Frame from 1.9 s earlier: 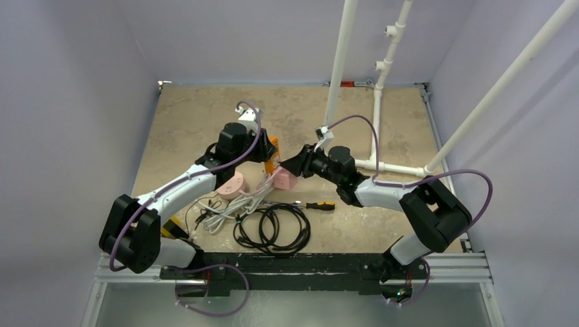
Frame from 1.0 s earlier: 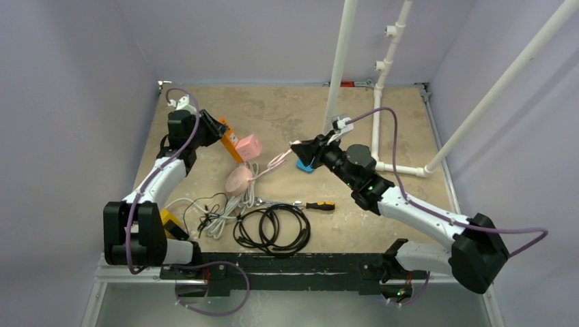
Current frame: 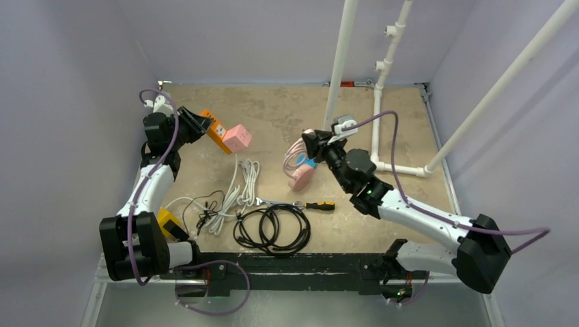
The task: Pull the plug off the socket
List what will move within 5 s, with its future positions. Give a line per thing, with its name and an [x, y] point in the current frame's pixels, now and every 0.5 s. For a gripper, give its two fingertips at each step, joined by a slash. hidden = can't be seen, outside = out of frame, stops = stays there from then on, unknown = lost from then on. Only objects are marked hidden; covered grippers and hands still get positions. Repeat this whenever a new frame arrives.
orange power strip: [217, 132] [223, 133] [232, 137] [235, 139] [250, 145] [259, 152] [264, 156] [264, 156] [264, 156] [271, 155] [272, 154]
pink cube adapter: [237, 138] [241, 140] [249, 144] [252, 147] [265, 158] [272, 166] [276, 171] [276, 171] [276, 171] [281, 170] [282, 170]
round pink socket with cord: [301, 177] hidden hidden [326, 185] stops
robot's left gripper: [207, 122]/[211, 119] [213, 122]/[217, 120] [223, 126]/[227, 124] [226, 128]/[231, 126] [246, 132]/[250, 131] [256, 140]/[261, 139] [262, 143]/[266, 143] [262, 143]/[266, 143] [262, 143]/[266, 142] [268, 152]/[281, 152] [274, 154]/[278, 153]
robot's right gripper: [304, 134]/[313, 131] [284, 152]/[292, 149] [283, 162]/[295, 158] [280, 157]/[299, 151] [288, 158]/[306, 143] [281, 170]/[296, 155] [275, 172]/[290, 158] [270, 173]/[285, 161] [271, 171]/[281, 164] [276, 170]/[287, 164] [277, 168]/[288, 163]

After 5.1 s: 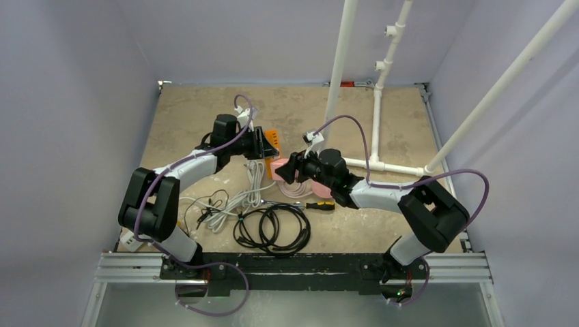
orange power strip: [272, 154] [272, 154] [271, 154] [271, 154] [271, 154] [270, 154] [270, 154] [270, 154] [270, 154] [270, 154] [260, 144]
pink cube adapter: [282, 170] [282, 169] [282, 169] [281, 170] [281, 170] [280, 170] [280, 170] [280, 170] [284, 167] [288, 164] [293, 157]
robot's left gripper: [274, 154]/[278, 153] [273, 154]/[277, 154] [273, 154]/[277, 153] [273, 154]/[277, 154] [273, 154]/[277, 154] [273, 153]/[277, 153] [272, 153]/[277, 153] [271, 154]/[275, 154] [271, 154]/[275, 154] [271, 154]/[276, 154] [261, 144]/[266, 144]
robot's right gripper: [277, 168]/[288, 163] [277, 168]/[287, 163] [278, 167]/[288, 162] [275, 170]/[288, 165] [274, 170]/[286, 165] [278, 168]/[288, 163] [277, 168]/[288, 163] [273, 170]/[286, 165] [275, 169]/[287, 164] [283, 162]/[295, 158] [288, 156]/[301, 152]

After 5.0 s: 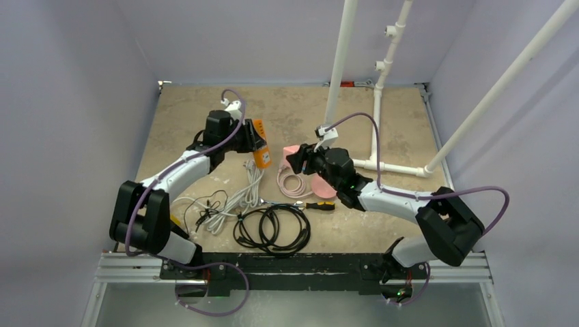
orange power strip: [260, 144] [248, 127] [254, 121] [255, 126] [255, 126] [255, 126] [255, 125] [254, 121] [247, 107] stops
pink cube adapter: [293, 156] [303, 165] [305, 166] [305, 166] [305, 166] hidden [305, 166] [305, 166] hidden [305, 166] hidden
white power strip: hidden [141, 229] [141, 229] [141, 229] [141, 229] hidden hidden hidden [161, 213] [174, 200] [174, 200]
yellow cube adapter: [167, 221] [167, 221] [163, 222] [163, 222] [164, 222] [167, 222] [167, 223] [169, 222] [177, 214] [188, 206] [188, 206]
black power adapter: [176, 230] hidden hidden hidden hidden [176, 230] [176, 230] [177, 230] [181, 228] [192, 221] [192, 221]
white charger plug: hidden hidden [152, 236] [152, 236] [152, 236] hidden [157, 235] [157, 233] [163, 224] [172, 212] [172, 212]
white bundled cable: [253, 184] [256, 181] [260, 169] [260, 169] [260, 169] [260, 169] [259, 168] [260, 162] [266, 142] [271, 126] [271, 126]
grey-white cord of orange strip: [226, 210] [229, 202] [233, 191] [233, 191] [233, 191] [233, 191] [232, 191] [233, 187] [243, 170] stops
thin black cable bundle: [209, 210] [209, 206] [213, 195] [213, 195] [213, 195] [213, 195] [212, 196] [213, 195] [224, 184] stops
robot's left gripper: [260, 143]/[265, 143] [248, 126]/[253, 125] [254, 118]/[259, 117] [247, 125]/[263, 123] [238, 118]/[257, 116] [218, 140]/[239, 140] [213, 146]/[235, 145] [215, 146]/[237, 145] [220, 146]/[241, 146] [223, 146]/[243, 146] [197, 139]/[220, 136]
robot's right gripper: [288, 156]/[301, 152] [294, 161]/[309, 159] [295, 161]/[310, 159] [290, 159]/[312, 157] [289, 154]/[311, 151] [252, 180]/[271, 168] [247, 186]/[265, 179] [251, 179]/[253, 178] [272, 147]/[272, 147] [268, 136]/[279, 133] [241, 163]/[256, 156]

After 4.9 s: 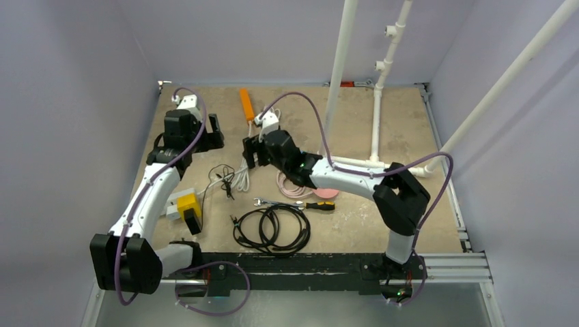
orange power strip: [246, 105] [246, 105] [246, 105] [242, 97] stops
white power strip: [174, 200] [174, 200] [174, 200] [175, 198] [176, 197] [176, 197] [176, 197] [186, 192] [204, 184] [218, 177] [218, 177]
yellow cube adapter: [188, 206] [188, 206] [188, 206] [190, 204] [192, 203] [192, 203] [192, 203] [202, 198] [219, 190] [234, 183] [234, 182]
black power adapter: [192, 221] [192, 221] [192, 221] [193, 220] [195, 219] [195, 219] [195, 219] [205, 214] [222, 205] [237, 197] [238, 196]
white charger plug: [172, 212] [172, 212] [172, 212] [174, 210] [175, 210] [175, 210] [175, 210] hidden [212, 191] [218, 187] [219, 187]
white bundled cable: [271, 126] [271, 126] [271, 126] [271, 124] [271, 122] [271, 122] [271, 122] [272, 118] [273, 112] [274, 108] [274, 106]
grey-white cord of orange strip: [244, 167] [244, 167] [244, 165] [258, 148] [262, 143] [262, 143] [263, 143] [264, 143] [266, 143] stops
thin black cable bundle: [224, 181] [224, 181] [224, 181] [253, 167] [264, 164] [265, 169] [265, 168] [267, 166] [272, 163] stops
robot's left gripper: [200, 139]/[223, 136] [193, 140]/[216, 135] [196, 140]/[219, 136] [202, 142]/[224, 139] [214, 153]/[233, 152] [224, 169]/[244, 172] [231, 173]/[246, 176] [250, 177]/[250, 177] [266, 160]/[266, 160] [272, 143]/[282, 145] [232, 124]/[255, 127]
robot's right gripper: [244, 153]/[262, 145] [225, 204]/[238, 196] [234, 191]/[234, 191] [267, 157]/[267, 157] [276, 140]/[280, 139] [266, 149]/[284, 142] [266, 154]/[283, 145] [272, 161]/[288, 151] [278, 157]/[295, 147] [278, 157]/[295, 148] [252, 176]/[270, 166]

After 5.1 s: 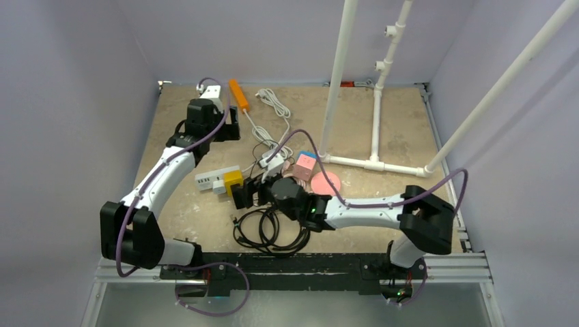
white power strip: [218, 177] [218, 177] [223, 176] [237, 172] [253, 170] [256, 169] [257, 169] [258, 170] [262, 171] stops
yellow cube adapter: [234, 182] [234, 182] [239, 179] [254, 171] [269, 165] [272, 163] [273, 162] [275, 162] [280, 161] [282, 161] [283, 164]
black power adapter: [238, 196] hidden hidden hidden [278, 175] [282, 171] [284, 168] [286, 166] [290, 164] [292, 165] [295, 170]
white charger plug: [219, 187] [219, 187] [225, 185] [242, 180] [260, 177] [263, 175] [263, 174] [264, 174] [269, 174] stops
thin black cable bundle: [274, 160] [274, 160] [274, 160] [275, 156] [278, 147] stops
robot's left gripper: [217, 128]/[241, 129] [213, 131]/[238, 130] [213, 130]/[237, 130] [217, 131]/[241, 132] [239, 153]/[258, 156] [235, 168]/[252, 171] [240, 178]/[256, 180] [242, 181]/[258, 182] [248, 184]/[258, 185] stops
robot's right gripper: [238, 187]/[257, 176] [229, 204]/[246, 197] [235, 197]/[241, 195] [267, 179]/[274, 175] [277, 180]/[283, 175] [281, 176]/[286, 171] [283, 173]/[288, 168] [284, 172]/[289, 167] [287, 171]/[292, 166] [285, 168]/[294, 161] [286, 163]/[305, 156]

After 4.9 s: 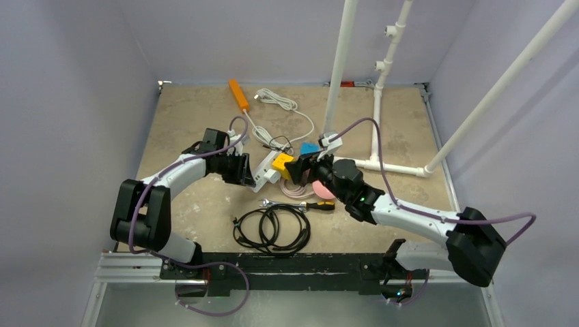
yellow cube adapter: [283, 164] [285, 164] [287, 164] [287, 163] [287, 163] [286, 163] [286, 163] [286, 163] [286, 165] [286, 166] [273, 179]
black power adapter: [295, 170] [299, 173] [299, 173] hidden hidden hidden hidden hidden hidden [295, 178] [284, 190]
white charger plug: [273, 175] [273, 174] [276, 175] [275, 176] [275, 176] [275, 176] [275, 176] [275, 176] [275, 177] [276, 179] [288, 180]
robot's right gripper: [285, 163]/[305, 155] [278, 191]/[293, 185] [270, 188]/[282, 191] [267, 180]/[279, 185] [270, 178]/[281, 184] [273, 174]/[283, 181] [275, 172]/[280, 176] [275, 175]/[279, 179] [277, 176]/[280, 180] [277, 174]/[281, 179] [289, 179]/[294, 182]

